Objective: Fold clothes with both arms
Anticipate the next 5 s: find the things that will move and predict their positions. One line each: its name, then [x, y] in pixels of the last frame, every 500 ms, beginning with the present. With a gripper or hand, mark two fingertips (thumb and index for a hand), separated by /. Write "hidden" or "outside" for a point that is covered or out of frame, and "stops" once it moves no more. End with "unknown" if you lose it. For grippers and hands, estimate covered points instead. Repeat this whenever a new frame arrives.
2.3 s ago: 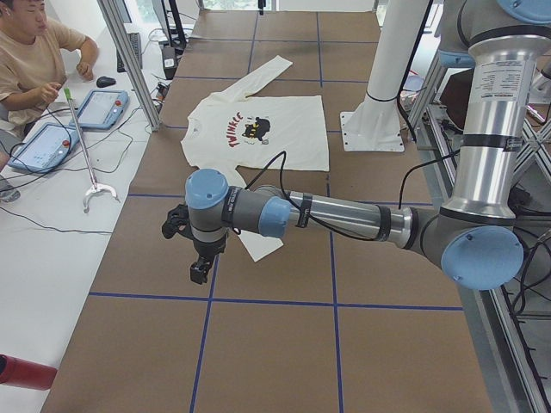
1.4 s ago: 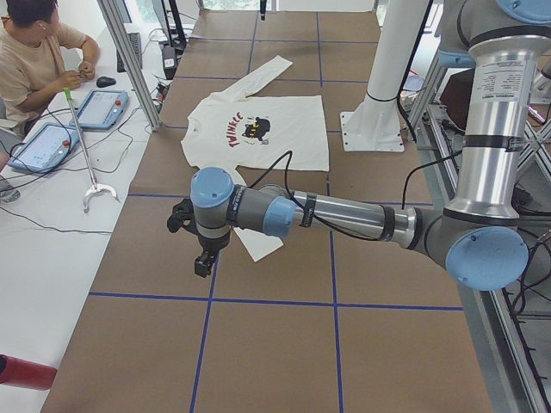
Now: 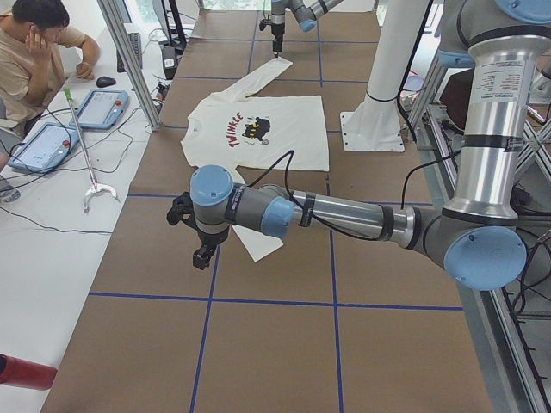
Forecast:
hand on the left: [40, 38]/[33, 28] [57, 52]/[55, 49] [74, 67]/[78, 70] [78, 71]/[83, 75] stops
robot's right gripper: [277, 59]/[280, 54] [276, 60]/[278, 55] [276, 59]/[278, 56] [278, 59]/[278, 58] [273, 61]/[273, 61] [252, 73]/[252, 72] [237, 92]/[237, 92] [230, 129]/[230, 129] [228, 140]/[228, 140] [228, 146]/[228, 146] [224, 149]/[230, 146]

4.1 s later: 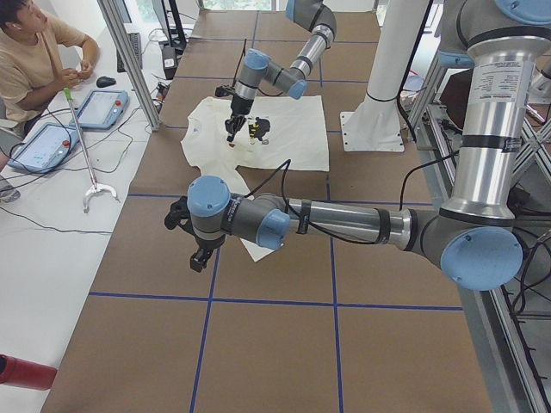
hand on the left: [76, 71]/[81, 76] [75, 72]/[81, 76] [75, 72]/[81, 76] [68, 62]/[72, 63] [54, 42]/[56, 38] [41, 23]/[40, 14] [40, 26]/[40, 18] [37, 29]/[37, 20] stops
robot's left gripper: [203, 265]/[220, 239] [202, 267]/[219, 241] [204, 259]/[220, 234] [221, 258]/[231, 233] [242, 259]/[248, 238] [252, 262]/[257, 243] [254, 264]/[259, 248] [255, 262]/[259, 251] [256, 252]/[256, 251] [256, 254]/[258, 248] [256, 261]/[260, 247]
robot's right gripper: [229, 141]/[229, 141] [227, 147]/[227, 147] [223, 147]/[231, 144] [225, 124]/[235, 122] [226, 95]/[236, 95] [228, 93]/[238, 92] [229, 93]/[238, 93] [229, 94]/[239, 93] stops

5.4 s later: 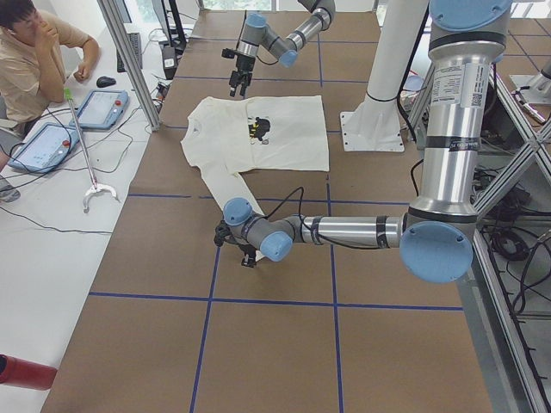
robot's left gripper: [254, 264]/[258, 251] [254, 263]/[257, 253] [256, 259]/[256, 257] [255, 261]/[257, 254] [258, 262]/[262, 250] [258, 263]/[262, 250] [257, 263]/[261, 249] [258, 255]/[259, 253] [259, 223]/[259, 222] [249, 143]/[249, 142] [233, 95]/[233, 94]
robot's right gripper: [232, 97]/[241, 97] [233, 97]/[241, 97] [233, 98]/[242, 97] [233, 98]/[242, 97] [233, 98]/[242, 97] [234, 99]/[243, 98] [234, 100]/[243, 99] [234, 100]/[243, 99] [235, 98]/[244, 98] [239, 75]/[246, 75] [241, 55]/[246, 54]

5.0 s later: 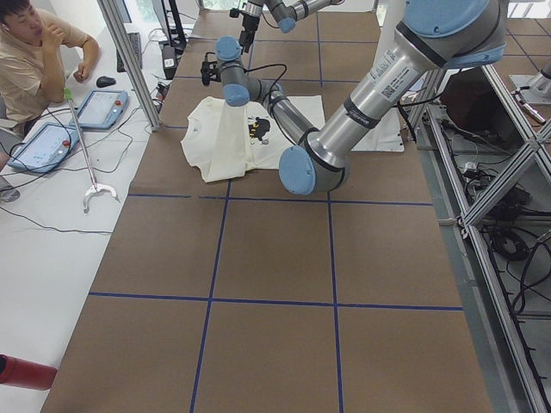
hand on the left: [45, 33]/[48, 25] [37, 32]/[38, 24] [30, 31]/[29, 23] [26, 31]/[24, 23] [27, 32]/[23, 23] [27, 33]/[23, 24] [29, 33]/[24, 24] [31, 33]/[27, 24] [34, 34]/[33, 24] [41, 33]/[42, 24] [39, 31]/[39, 21]
robot's left gripper: [233, 96]/[233, 96] [237, 85]/[237, 85] [255, 87]/[255, 87] [255, 90]/[255, 85] [259, 93]/[258, 76] [260, 118]/[261, 102] [258, 124]/[259, 109] [258, 127]/[259, 110] stops
robot's right gripper: [240, 56]/[246, 54] [243, 49]/[248, 47] [246, 48]/[250, 46] [245, 49]/[250, 47] [256, 61]/[263, 60] [289, 89]/[297, 86] [309, 99]/[318, 95] [316, 101]/[323, 96] [318, 101]/[324, 96] [319, 100]/[323, 97] [321, 98]/[321, 98]

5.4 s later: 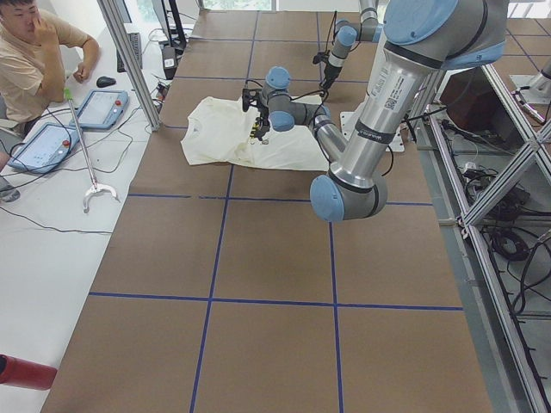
cream long-sleeved shirt: [257, 132] [258, 131] [259, 131] [260, 130] [262, 129] [263, 127] [259, 127] [249, 128] [241, 128] [236, 128] [231, 127]
robot's left gripper: [267, 131]/[266, 115] [307, 153]/[302, 137] [325, 167]/[319, 153] [332, 171]/[327, 159] [330, 169]/[328, 165] [332, 158]/[332, 157] [335, 141]/[334, 140] [294, 125]/[294, 124] [248, 129]/[248, 128] [218, 140]/[218, 139] [206, 151]/[206, 151]
robot's right gripper: [322, 97]/[322, 96] [326, 93]/[326, 93] [327, 91]/[328, 91] [328, 90]/[328, 90] [328, 90]/[328, 90] [328, 87]/[328, 87] [326, 81]/[326, 81] [296, 74]/[296, 74] [250, 72]/[250, 72] [221, 81]/[221, 81] [211, 88]/[211, 88]

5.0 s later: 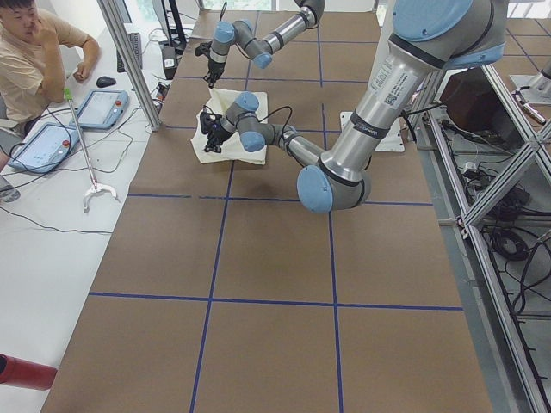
cream long-sleeved shirt: [231, 127] [229, 129] [229, 130] [229, 130] [229, 130] [229, 130] [230, 130] [230, 130] [253, 123] [280, 115] [299, 109]
robot's left gripper: [206, 151]/[206, 150] [203, 156]/[203, 155] [198, 149]/[197, 139] [191, 139]/[191, 128] [191, 140]/[190, 129] [192, 144]/[191, 133] [193, 148]/[192, 137] [192, 148]/[192, 137] [193, 147]/[192, 136] [196, 140]/[196, 129] [211, 128]/[211, 118]
robot's right gripper: [211, 88]/[212, 88] [213, 93]/[213, 93] [216, 89]/[216, 89] [225, 81]/[228, 79] [234, 81]/[239, 78] [253, 91]/[261, 88] [258, 97]/[266, 94] [261, 97]/[264, 96] [269, 92]/[269, 92] [323, 84]/[323, 84] [345, 87]/[348, 84]

